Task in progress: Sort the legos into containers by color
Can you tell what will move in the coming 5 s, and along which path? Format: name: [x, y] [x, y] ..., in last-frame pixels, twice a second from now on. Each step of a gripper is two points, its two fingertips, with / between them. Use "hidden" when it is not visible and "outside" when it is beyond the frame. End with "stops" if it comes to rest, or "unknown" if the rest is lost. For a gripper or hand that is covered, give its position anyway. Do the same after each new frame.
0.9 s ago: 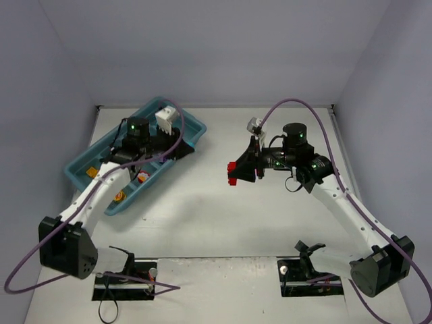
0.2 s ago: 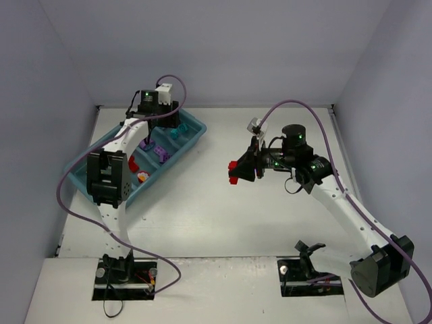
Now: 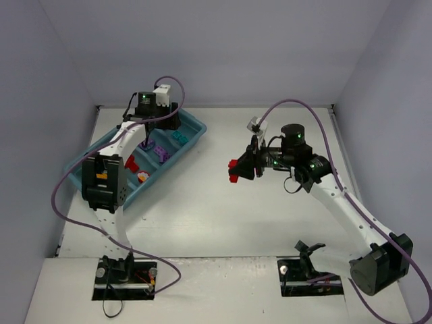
red lego brick: [234, 171] [234, 149] [234, 144] [234, 142] [229, 144] [185, 146] [144, 153] [132, 161] hidden [132, 161] [132, 161]
robot's left gripper: [169, 121]/[181, 123] [203, 138]/[215, 144] [220, 146]/[231, 153] [231, 146]/[241, 153] [236, 145]/[239, 147] [204, 153]/[206, 154] [131, 160]/[134, 159] [124, 157]/[136, 152] [121, 163]/[142, 160] [83, 188]/[108, 183] [64, 205]/[92, 196]
robot's right gripper: [229, 171]/[231, 166] [230, 147]/[235, 145] [232, 139]/[236, 139] [231, 139]/[236, 139] [231, 140]/[235, 140] [237, 137]/[257, 138] [258, 141]/[280, 142] [263, 145]/[286, 146] [274, 140]/[299, 141] [298, 144]/[326, 143] [301, 158]/[330, 156]

